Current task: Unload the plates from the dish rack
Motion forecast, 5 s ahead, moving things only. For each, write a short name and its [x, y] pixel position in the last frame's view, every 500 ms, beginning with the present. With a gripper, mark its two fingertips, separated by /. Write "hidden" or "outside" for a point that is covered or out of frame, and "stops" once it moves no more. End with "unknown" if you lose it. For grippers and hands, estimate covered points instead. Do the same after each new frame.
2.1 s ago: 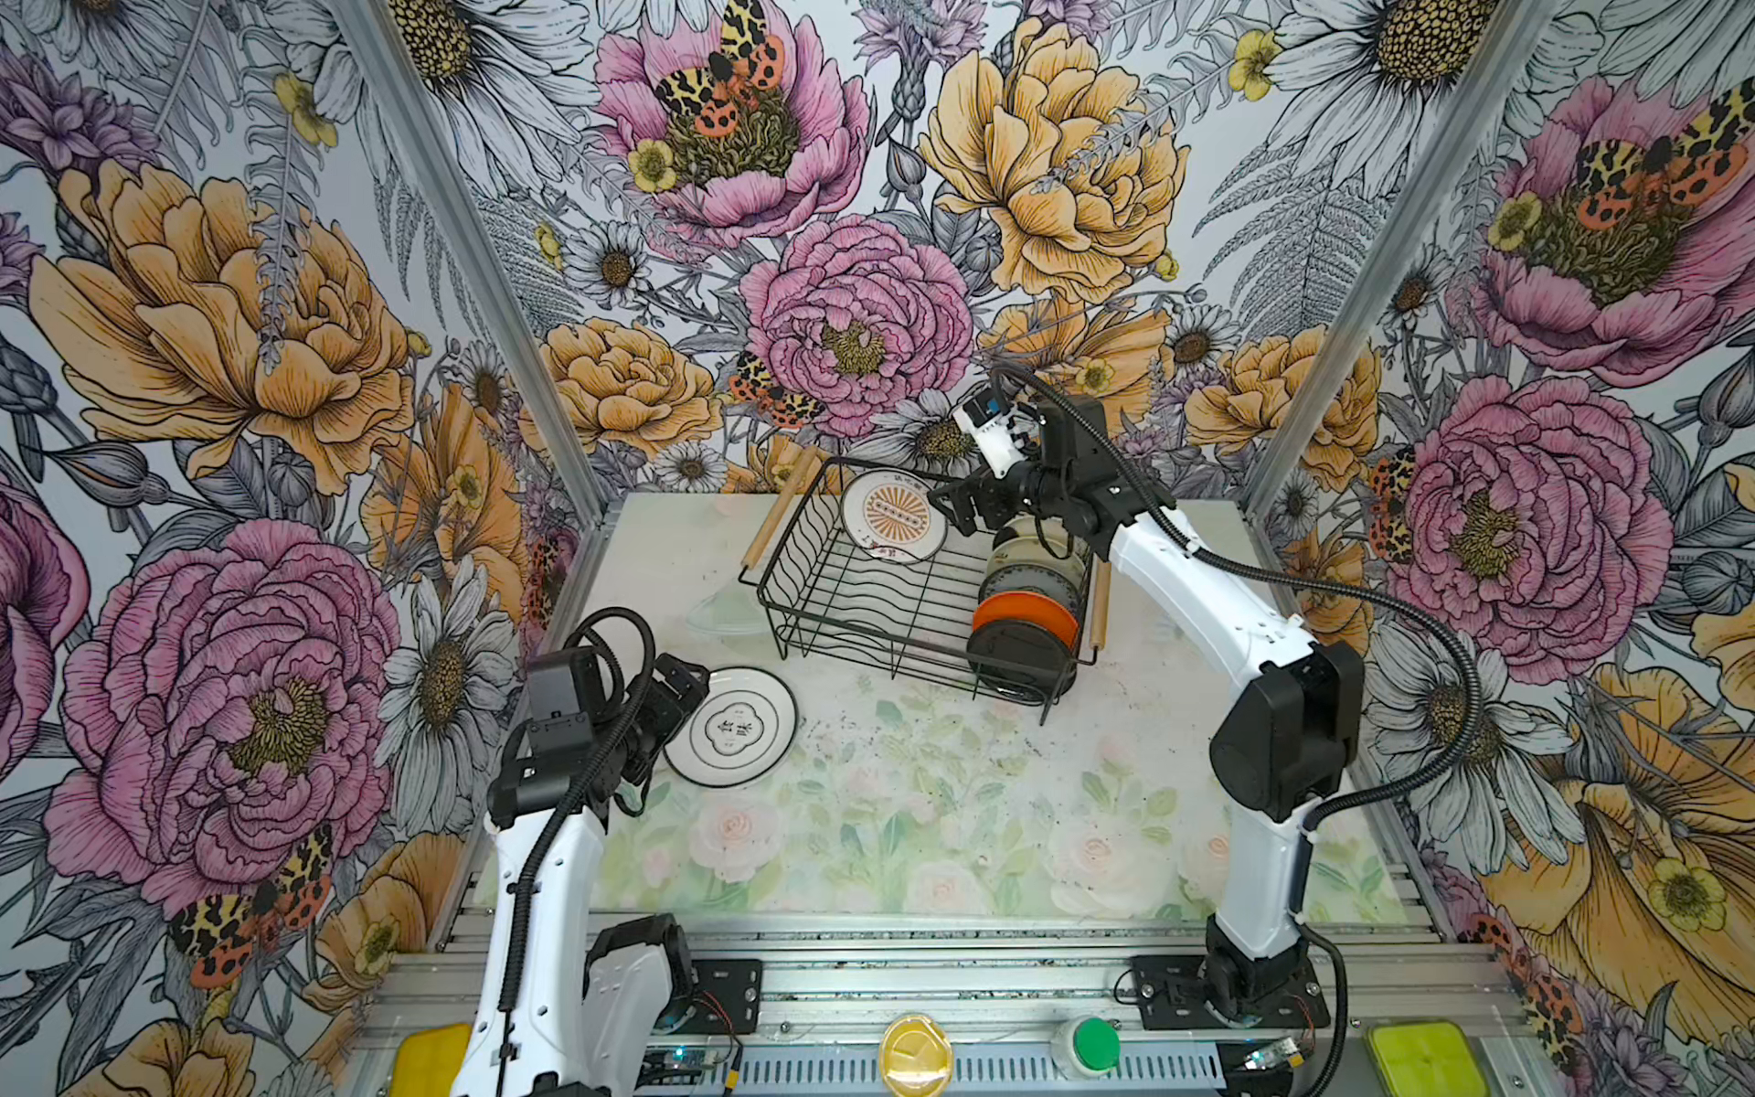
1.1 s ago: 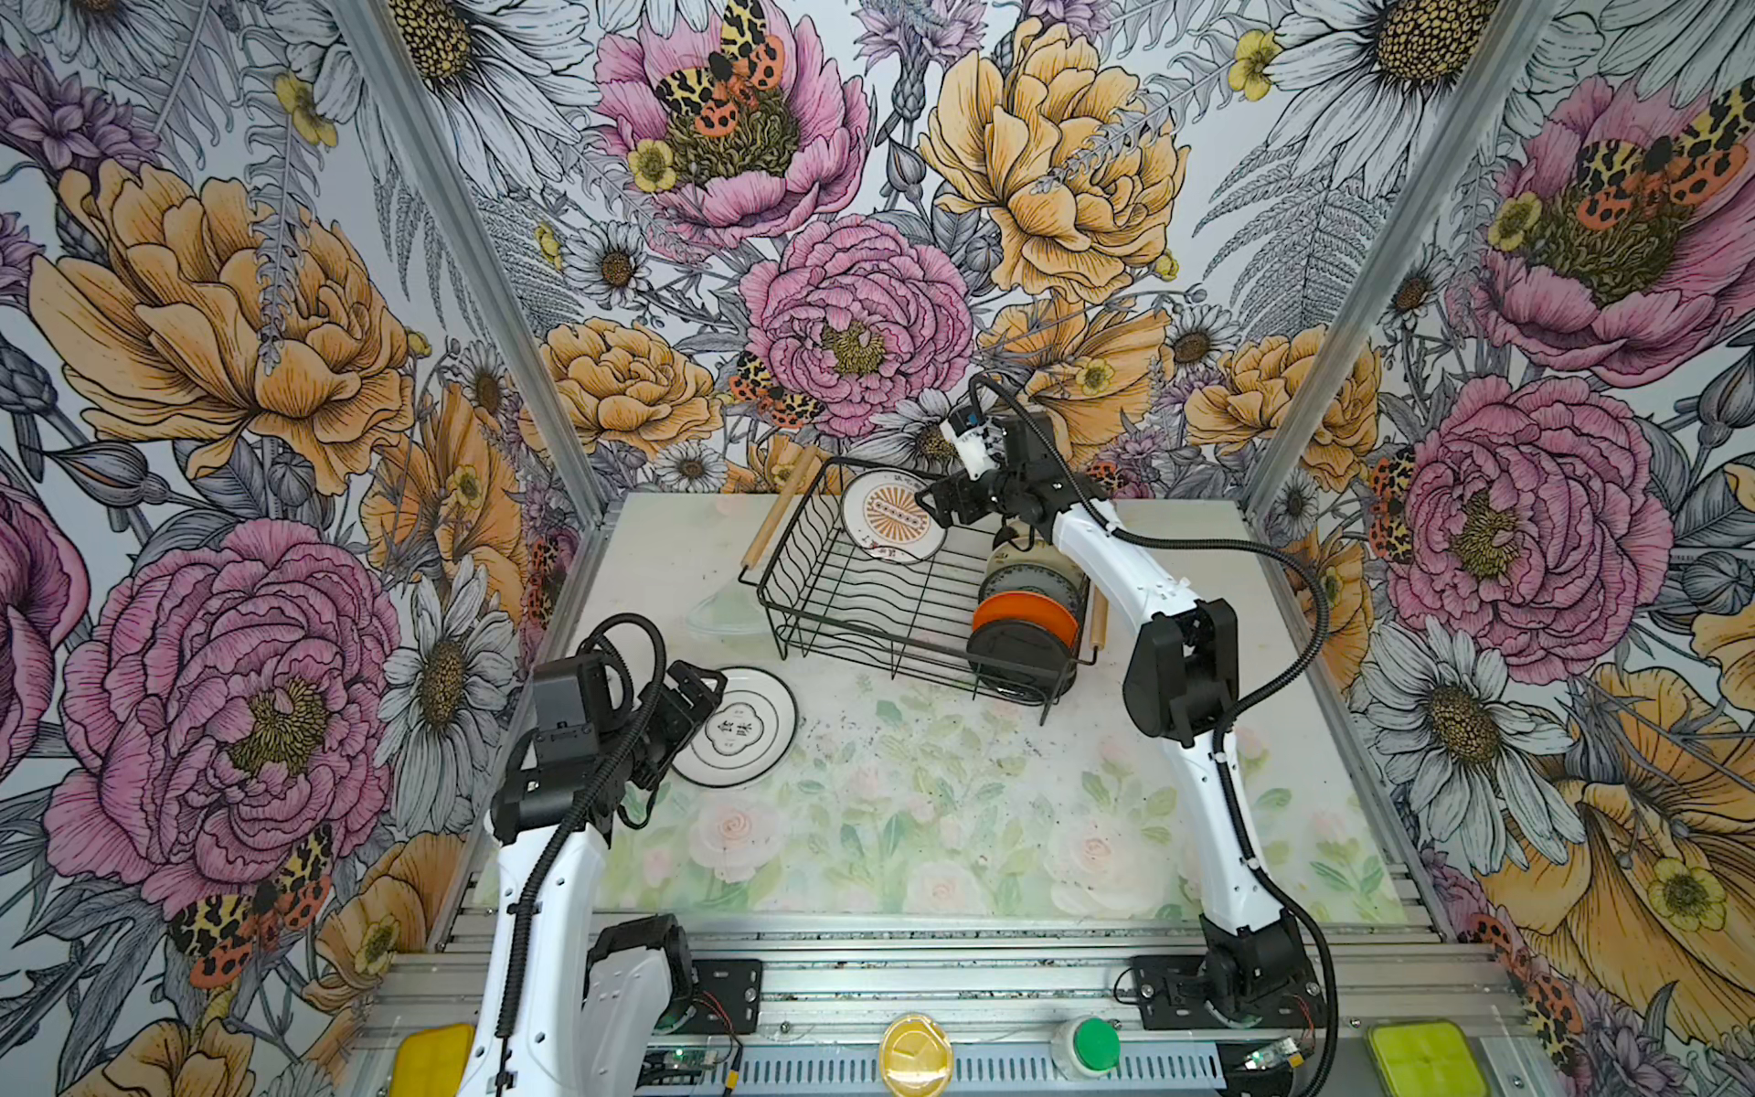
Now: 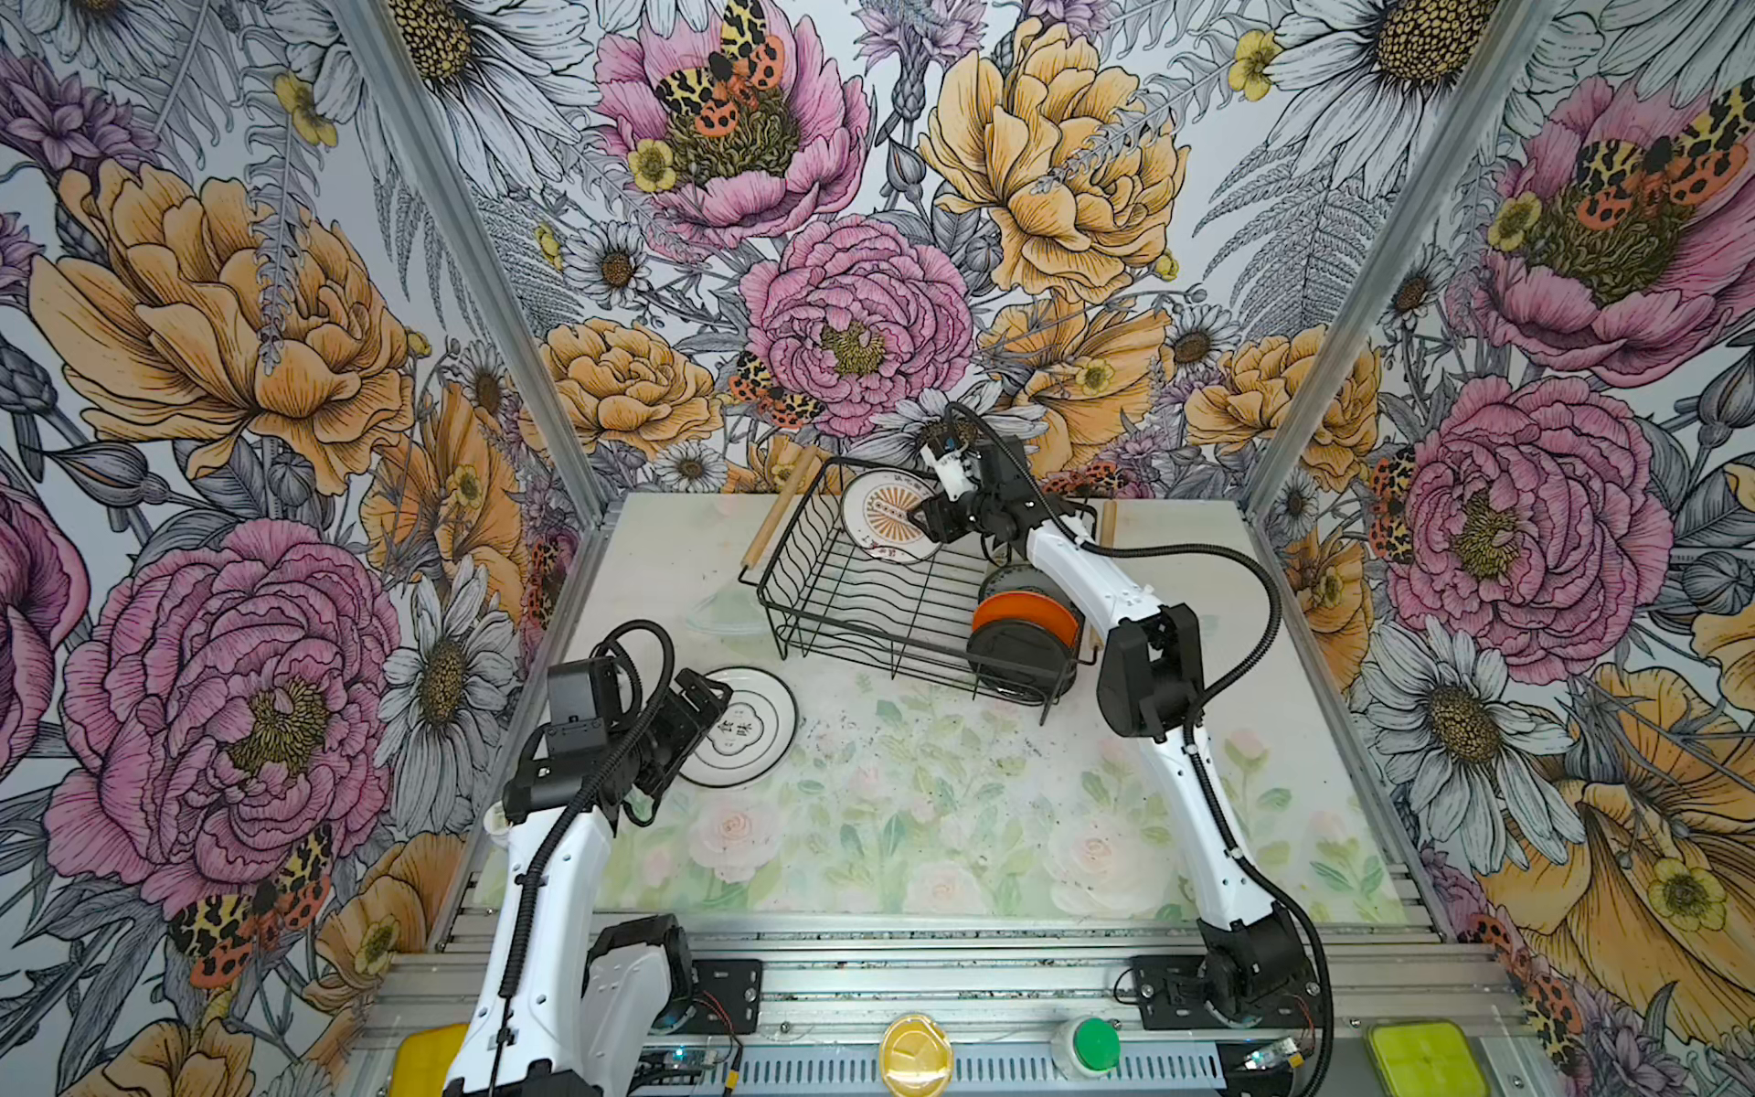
white plate with orange sunburst pattern: [894, 516] [894, 518] [894, 521] [894, 508] [900, 490] [929, 418] [987, 483] [1026, 632] [993, 709] [912, 732] [867, 736]
robot's left gripper: [688, 746]/[730, 690] [689, 744]/[731, 689] [691, 745]/[732, 690] [691, 748]/[733, 693] [692, 748]/[734, 692] [704, 750]/[746, 696] [743, 764]/[789, 720] [759, 777]/[808, 738] [773, 782]/[818, 748] [811, 777]/[854, 754] [820, 773]/[848, 759]
robot's right gripper: [908, 514]/[933, 502] [913, 511]/[929, 504] [918, 528]/[927, 523] [923, 516]/[926, 514] [930, 505]/[933, 503] [969, 421]/[973, 418] [1049, 520]/[1054, 517] [1077, 676]/[1081, 675] [1023, 765]/[1027, 766] [926, 782]/[929, 782] [898, 767]/[901, 768]

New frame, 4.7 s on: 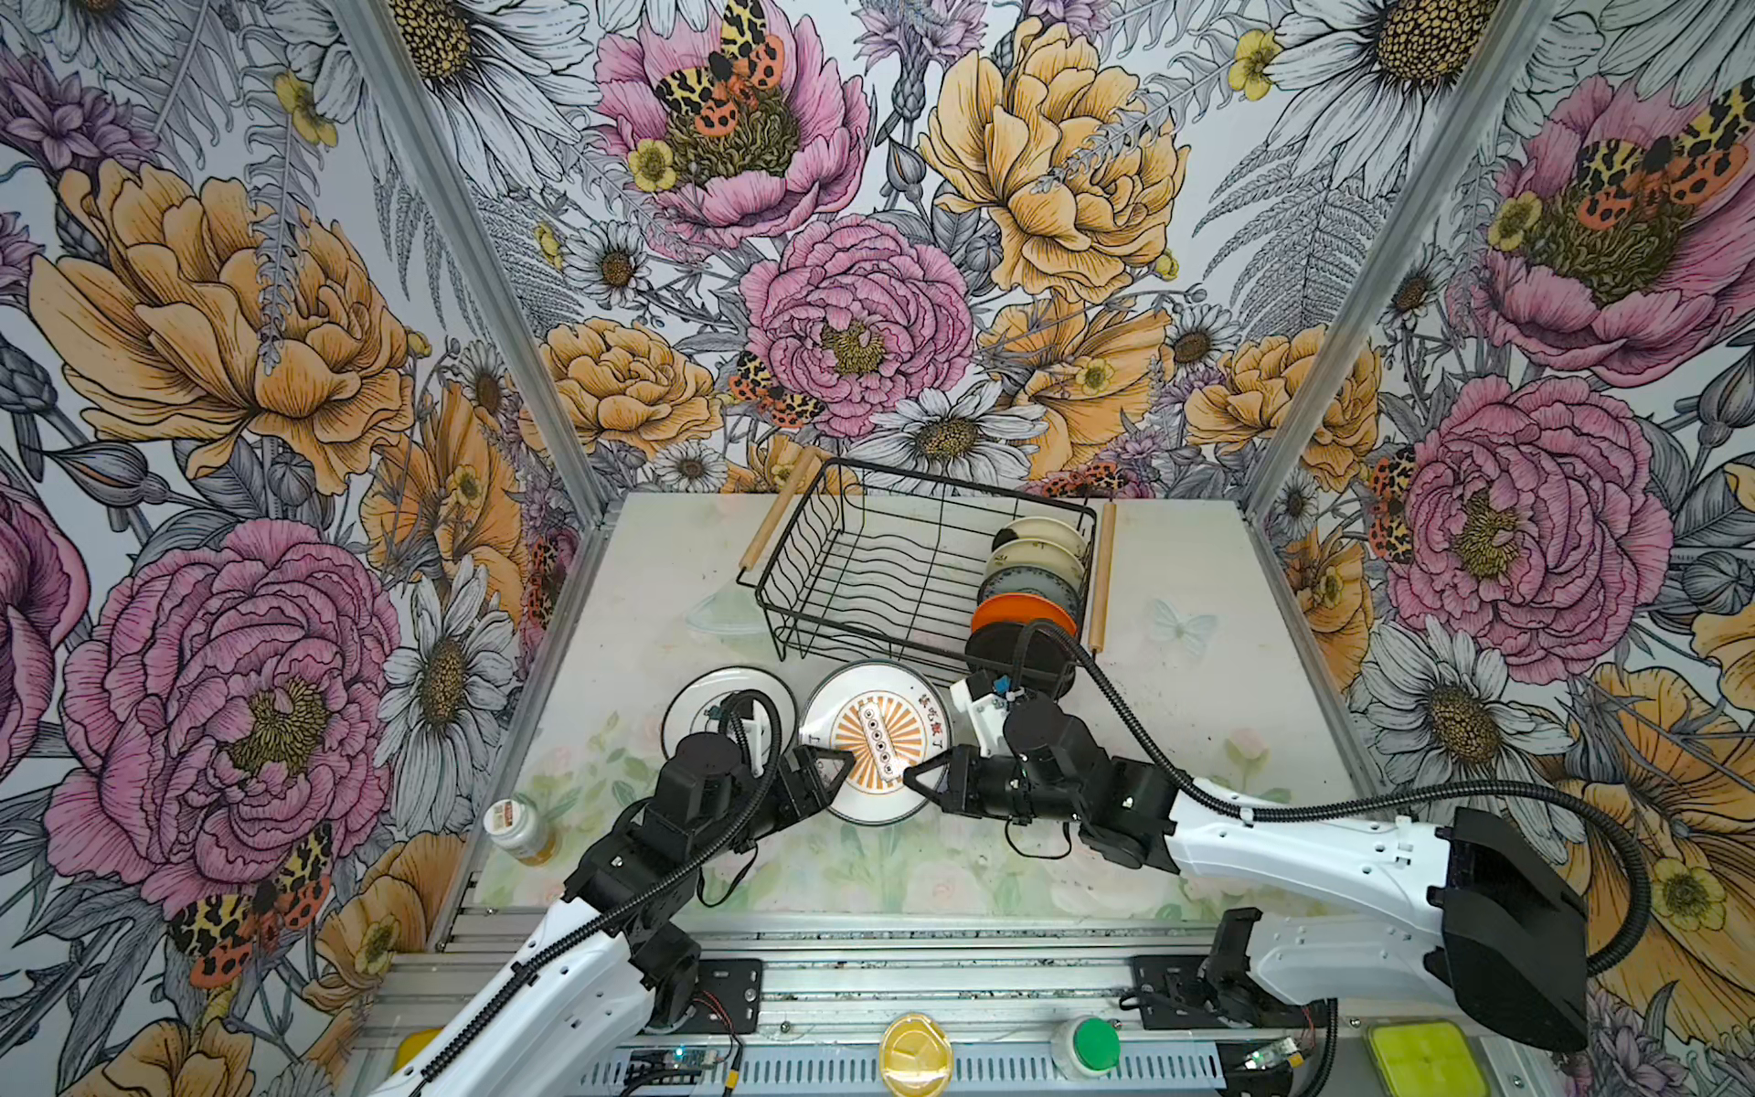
white plate with orange sunburst pattern: [875, 743] [861, 730] [863, 726] [852, 726] [785, 723] [722, 717] [704, 720] [712, 727] [719, 732] stops
robot's left gripper: [813, 780]/[852, 759] [827, 768]/[844, 759] [831, 755]/[837, 751] [819, 754]/[821, 751] [751, 749]/[754, 746] [690, 753]/[692, 748] [685, 760]/[686, 755] [701, 749]/[703, 745] [695, 764]/[701, 751] [695, 776]/[706, 751] [692, 782]/[707, 754]
robot's right gripper: [906, 776]/[909, 777] [890, 768]/[893, 769] [885, 761]/[895, 766] [884, 759]/[910, 770] [946, 676]/[992, 689] [952, 604]/[1000, 607] [980, 593]/[1032, 595] [991, 604]/[1041, 607] [991, 614]/[1041, 618] [990, 624]/[1040, 628] [988, 629]/[1037, 633]

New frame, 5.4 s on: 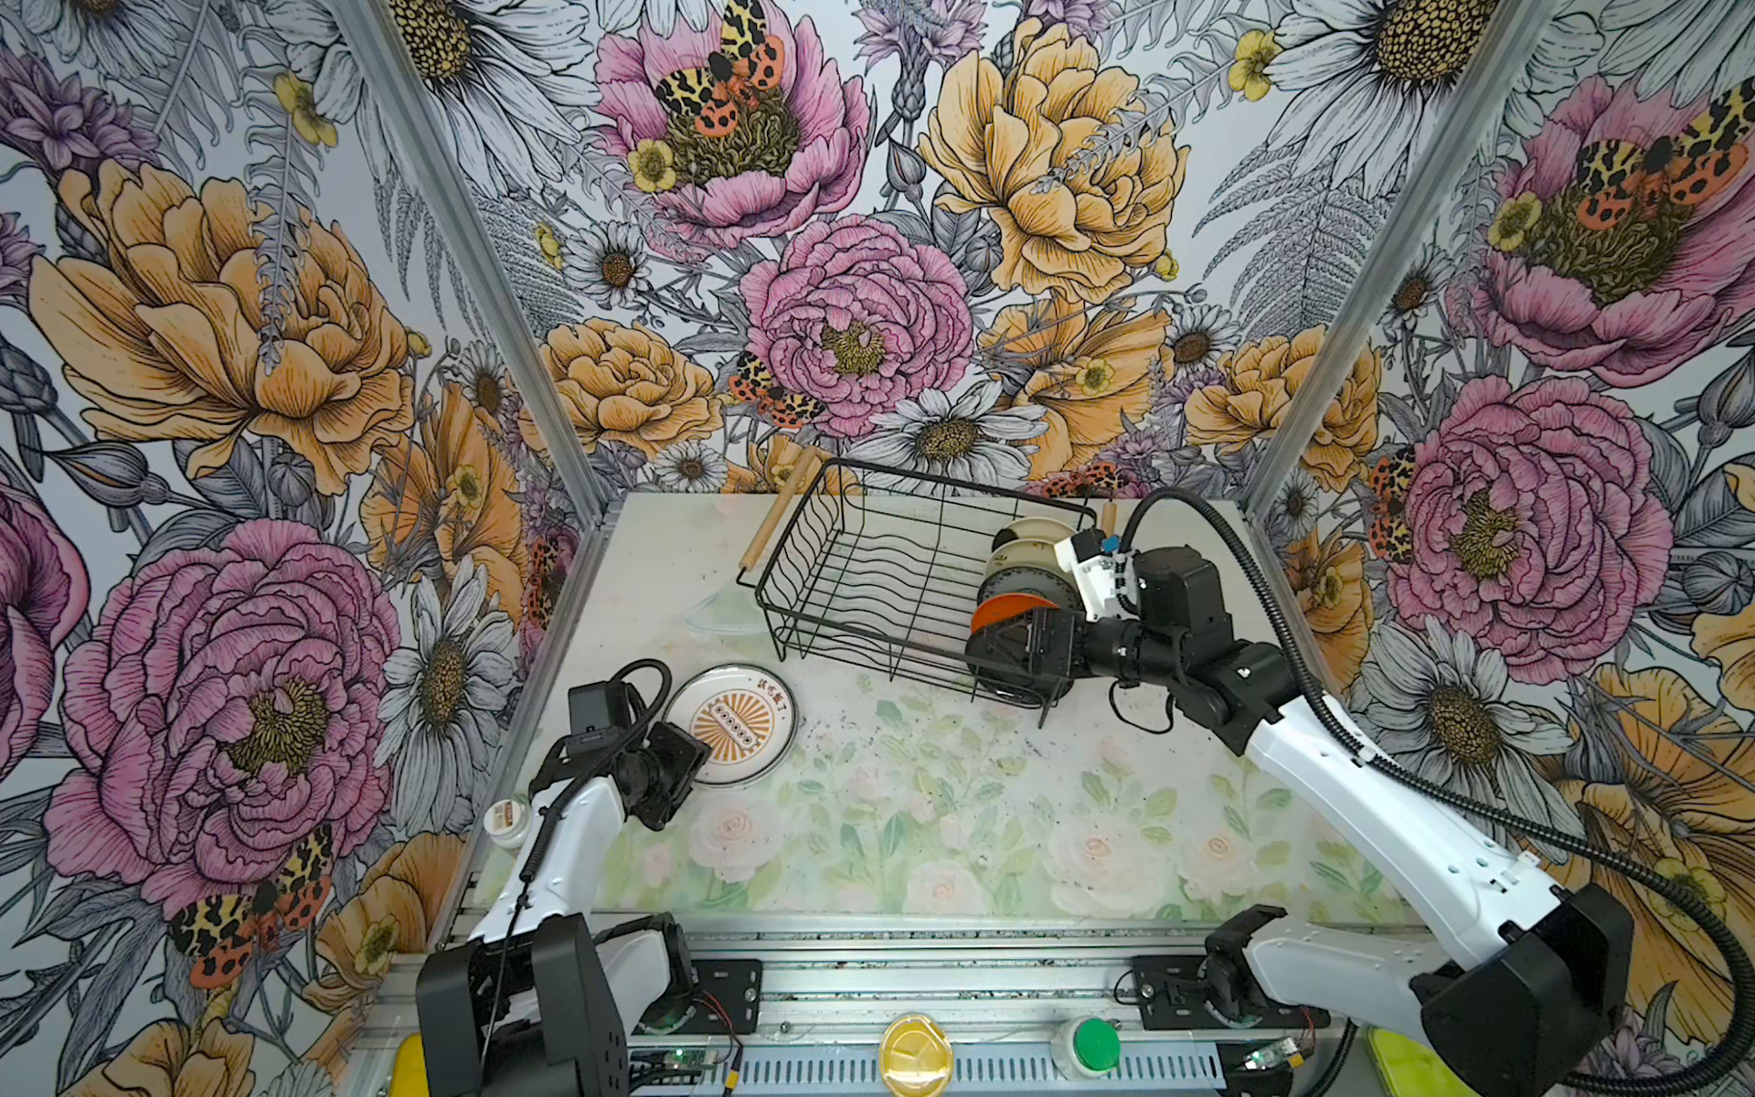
black plate: [1020, 661] [1020, 661] [1020, 661] [1020, 661] [1020, 661] [1020, 661] [1020, 661] [1018, 663] [1009, 664] [998, 664] [998, 623]
robot's left gripper: [689, 784]/[710, 748] [673, 773]/[702, 724] [665, 761]/[704, 700] [727, 747]/[778, 700] [743, 748]/[796, 705] stops
robot's right gripper: [987, 632]/[1035, 633] [992, 633]/[1043, 622] [1014, 627]/[1067, 586] [1022, 644]/[1068, 606] [1018, 648]/[1051, 617] [1016, 645]/[1042, 622] [1017, 651]/[1039, 631] [1019, 656]/[1036, 639] [1024, 650]/[1031, 641] [1016, 639]/[1018, 635] [1021, 597]/[1023, 592]

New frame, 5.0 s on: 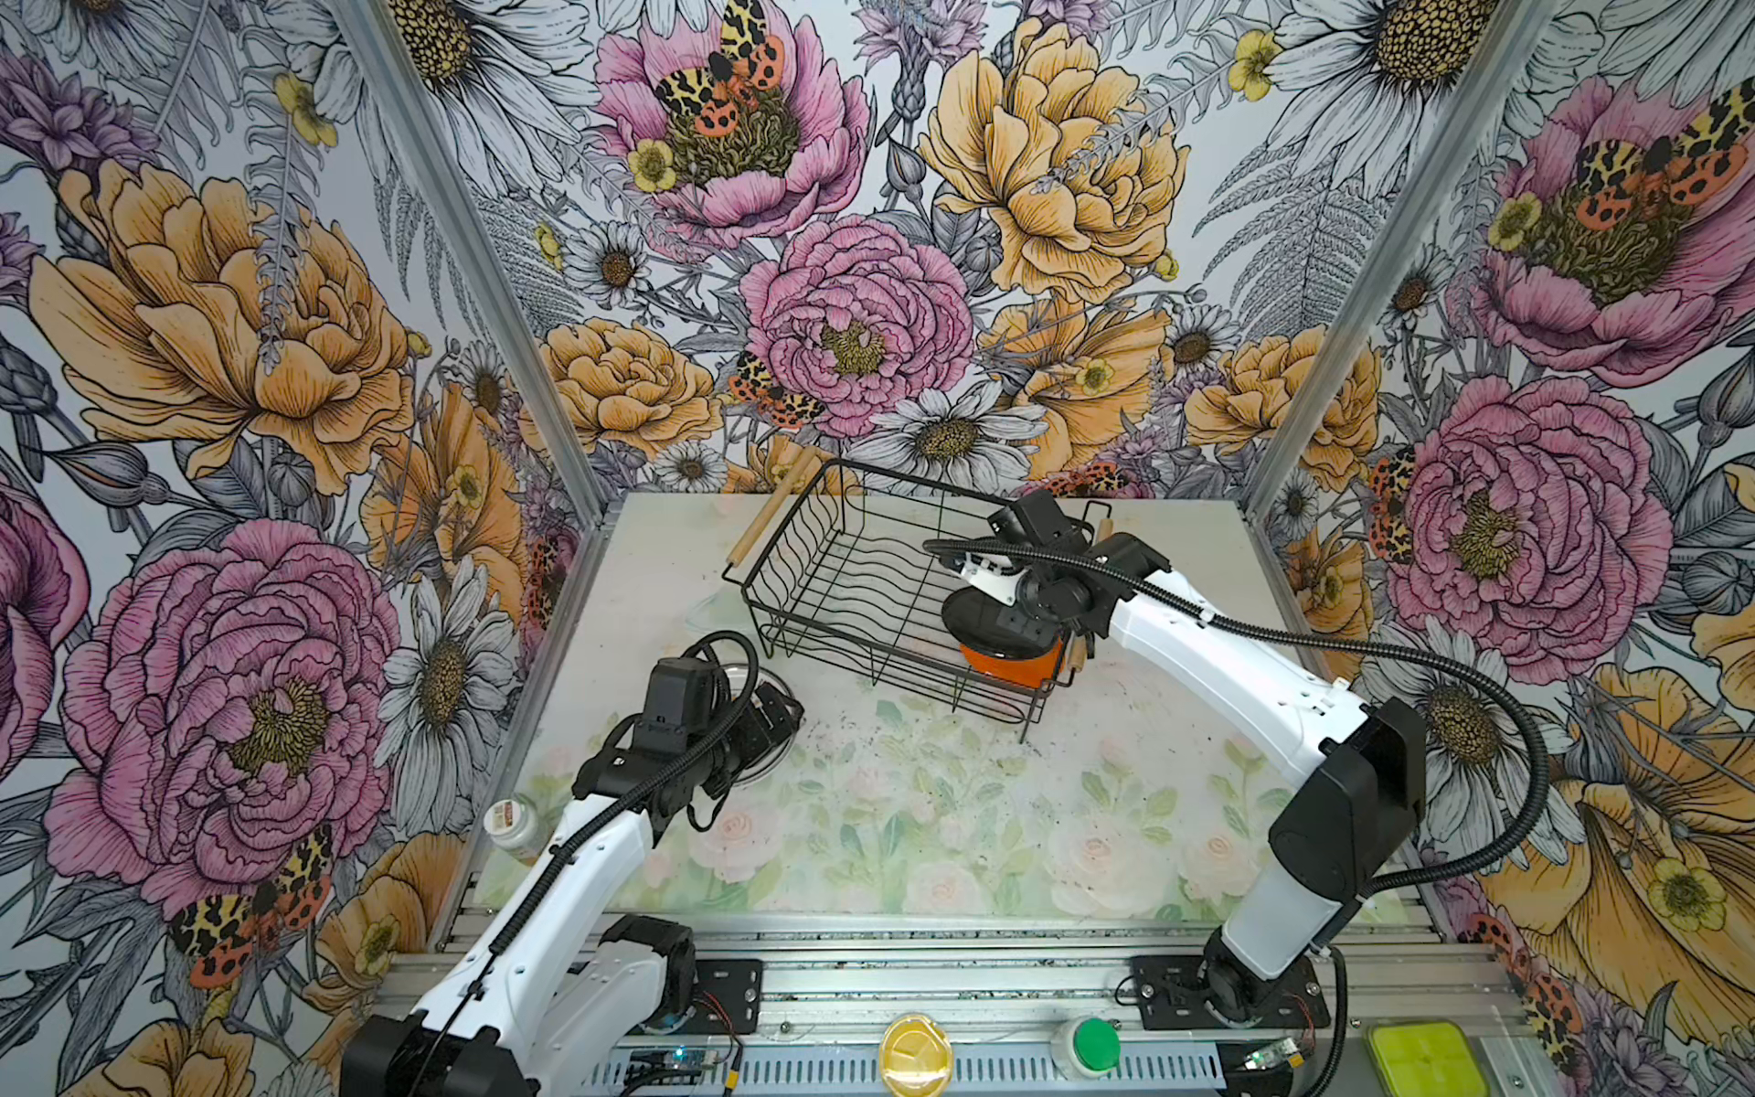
black plate: [998, 623] [998, 527] [1029, 627] [1017, 713] [985, 745] [959, 762] [954, 765] [954, 765] [954, 765] [894, 763] [856, 777]
robot's left gripper: [750, 752]/[801, 708] [752, 750]/[802, 707] [773, 756]/[826, 718] [798, 758]/[852, 729] [805, 765]/[855, 739] [844, 760]/[883, 748] [885, 774]/[908, 771] [902, 770]/[907, 769] [909, 771]/[912, 771] [839, 757]/[842, 756] [817, 792]/[820, 790]
robot's right gripper: [1021, 597]/[1023, 592] [1043, 515]/[1047, 510] [1080, 634]/[1084, 629] [1072, 724]/[1075, 722] [1031, 763]/[1034, 764] [1001, 772]/[1004, 773] [990, 767]/[993, 768] [987, 770]/[990, 771] [970, 775]/[996, 781] [975, 739]/[1008, 737] [995, 611]/[1052, 603]

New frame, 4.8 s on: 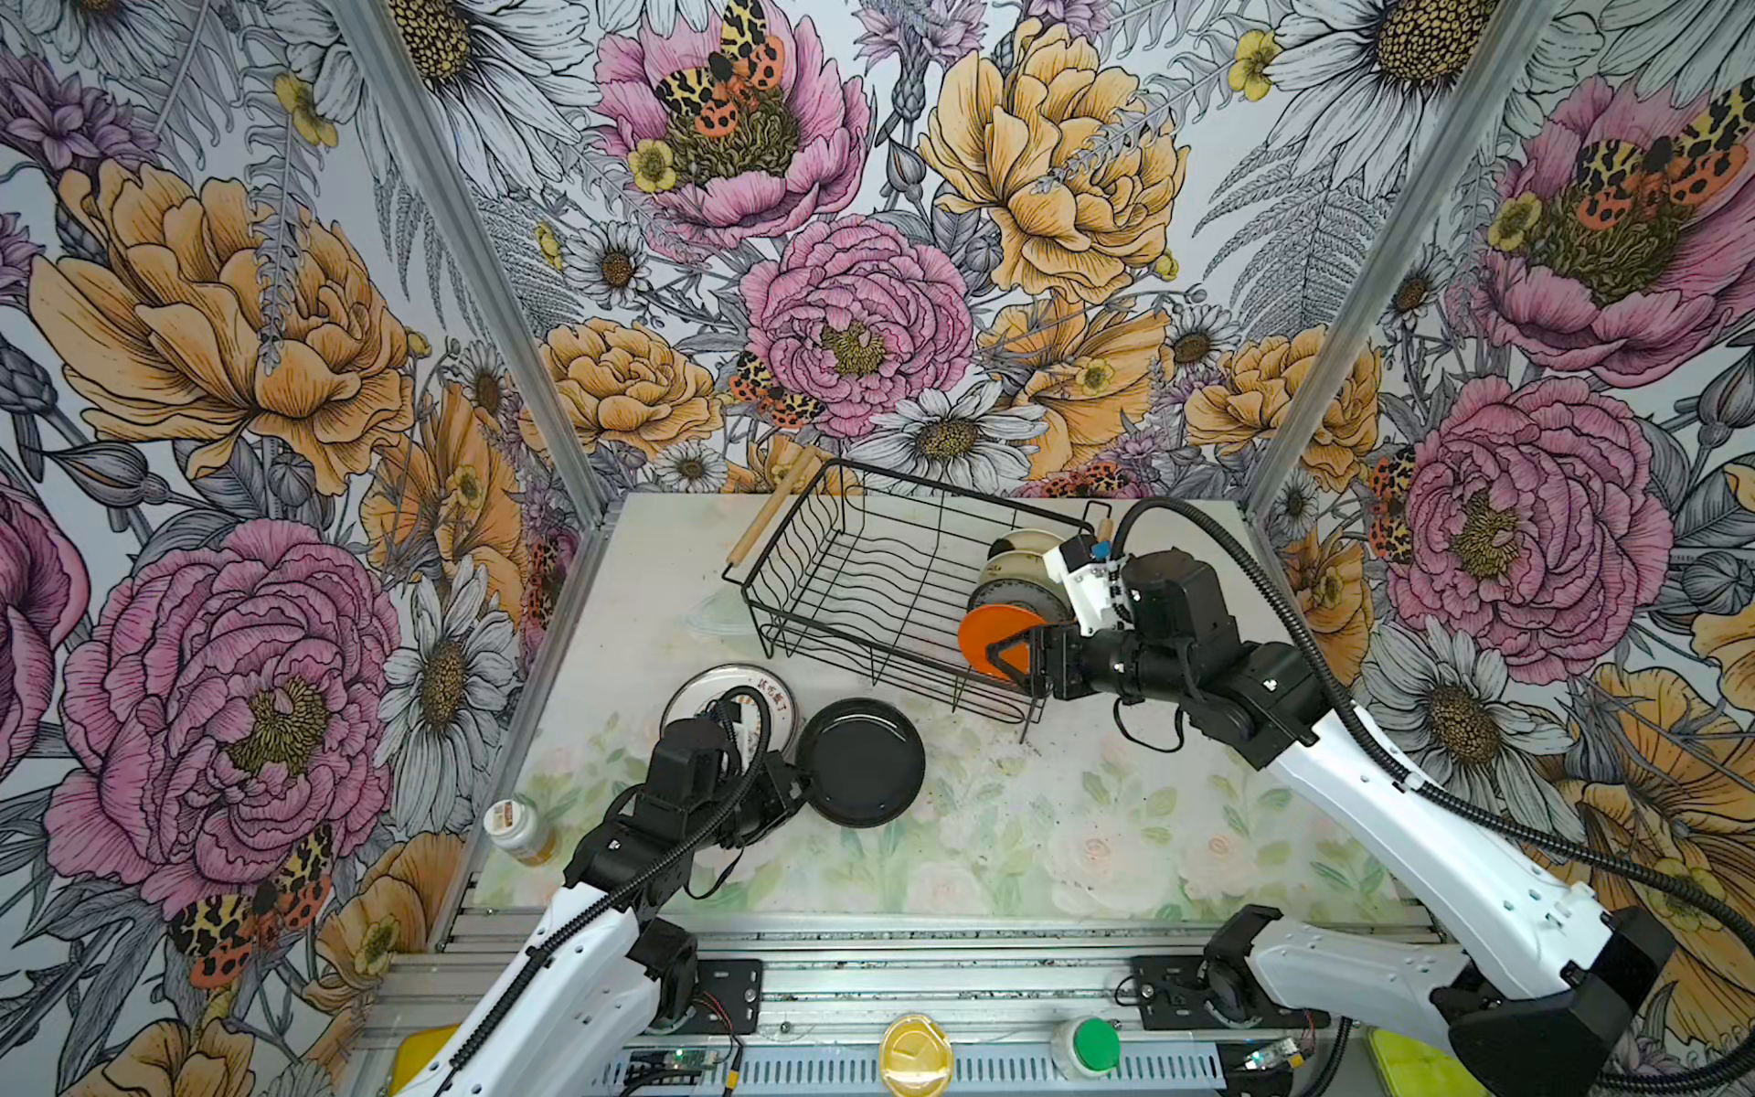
black plate: [858, 762] [853, 798] stops
robot's left gripper: [818, 780]/[821, 778] [813, 817]/[816, 814] [815, 815]/[818, 812] [814, 813]/[818, 810] [803, 825]/[823, 807] [775, 828]/[823, 782] [766, 813]/[815, 765] [767, 792]/[817, 747] stops
robot's right gripper: [990, 652]/[1032, 646] [1008, 589]/[1079, 578] [1010, 594]/[1082, 579] [1006, 602]/[1078, 580] [1007, 607]/[1076, 579] [1005, 607]/[1067, 563] [995, 623]/[1043, 572] [1001, 633]/[1036, 592] [1011, 635]/[1036, 606] [1013, 642]/[1029, 624] [1017, 629]/[1022, 622]

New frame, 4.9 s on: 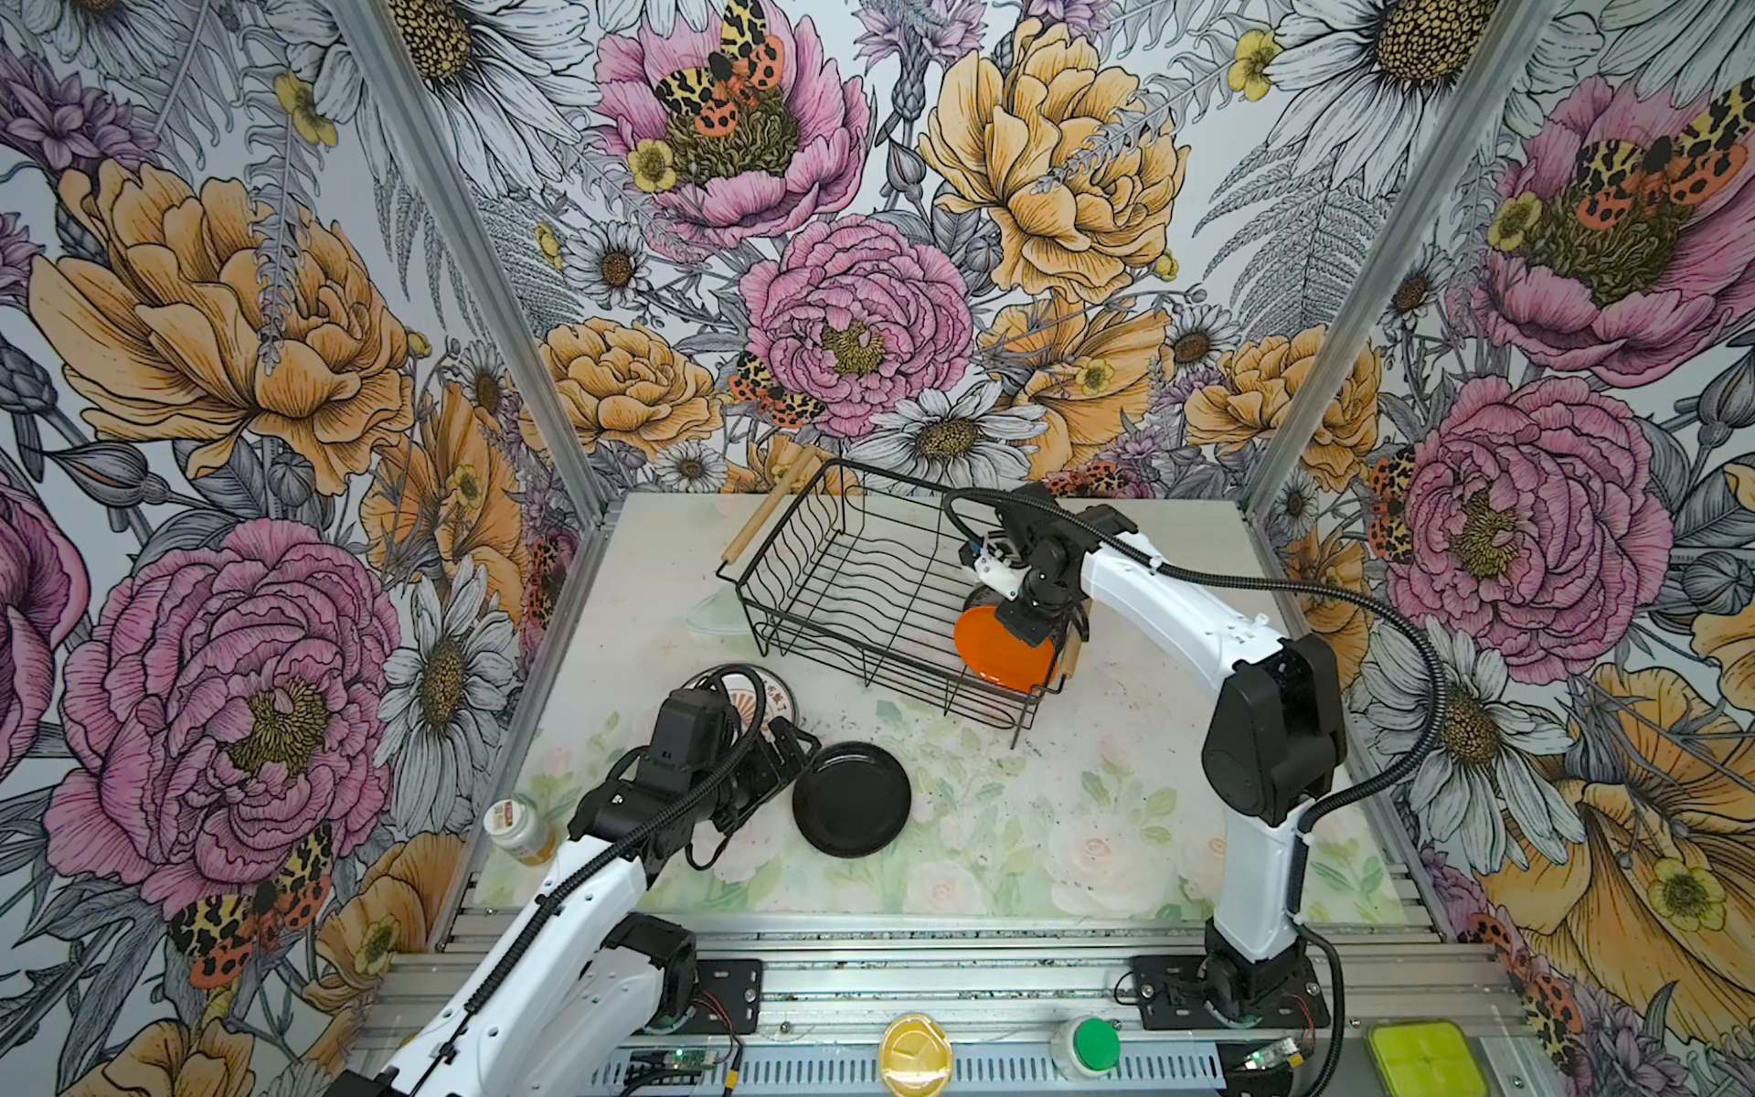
orange plate: [1006, 647] [998, 644] [996, 627] [992, 590] [1002, 619] [1007, 667] [980, 680] [935, 689] [902, 692] [895, 695] [865, 695]
robot's left gripper: [767, 788]/[817, 744] [767, 790]/[818, 746] [767, 788]/[818, 743] [769, 760]/[818, 718] [796, 756]/[846, 723] [824, 750]/[875, 731] [840, 746]/[887, 732] [848, 747]/[890, 737] [866, 734]/[892, 727] [864, 716]/[871, 714] [845, 723]/[849, 721]
robot's right gripper: [1017, 630]/[1024, 622] [1018, 625]/[1021, 621] [1019, 609]/[1023, 605] [1021, 580]/[1024, 575] [1049, 590]/[1053, 585] [1047, 671]/[1050, 669] [1014, 699]/[1016, 700] [963, 702]/[966, 704] [936, 710]/[938, 713] [925, 708]/[927, 711] [912, 690]/[937, 710]

